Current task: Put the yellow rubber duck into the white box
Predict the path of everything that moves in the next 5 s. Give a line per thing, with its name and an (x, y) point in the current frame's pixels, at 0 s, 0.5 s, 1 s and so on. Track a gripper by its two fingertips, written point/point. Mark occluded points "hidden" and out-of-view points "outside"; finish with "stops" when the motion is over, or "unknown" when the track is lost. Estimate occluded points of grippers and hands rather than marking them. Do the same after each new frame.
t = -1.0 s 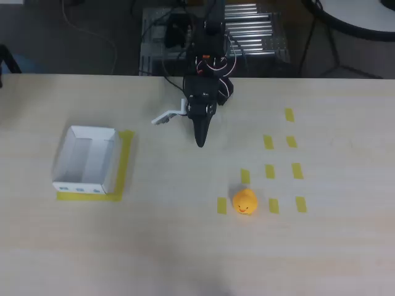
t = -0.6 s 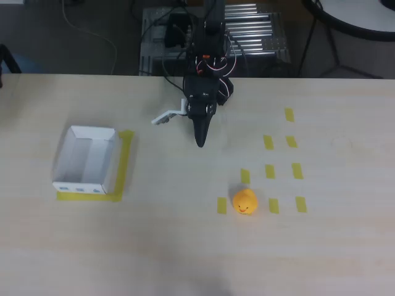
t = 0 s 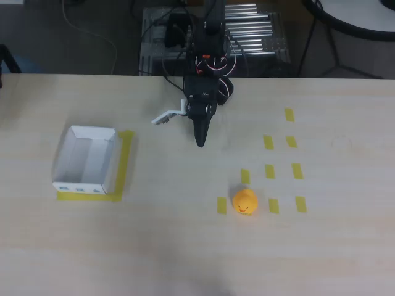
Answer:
yellow rubber duck: (245, 202) (245, 202) (245, 202) (245, 202) (245, 202) (245, 202) (242, 199) (237, 196) (211, 166) (122, 94) (84, 133)
gripper: (201, 148)/(201, 148) (201, 148)/(201, 148) (201, 148)/(201, 148) (201, 148)/(201, 148) (197, 141)/(200, 145) (220, 162)/(247, 189) (229, 183)/(256, 214) (230, 194)/(243, 209) (218, 185)/(222, 190) (115, 96)/(113, 93) (76, 138)/(71, 138)

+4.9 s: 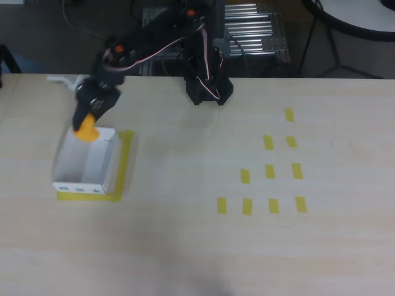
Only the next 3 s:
yellow rubber duck: (86, 128) (79, 154) (72, 175) stops
gripper: (84, 130)/(79, 131) (76, 154)/(70, 156) (67, 149)/(46, 156) (174, 49)/(174, 49) (206, 145)/(206, 145) stops

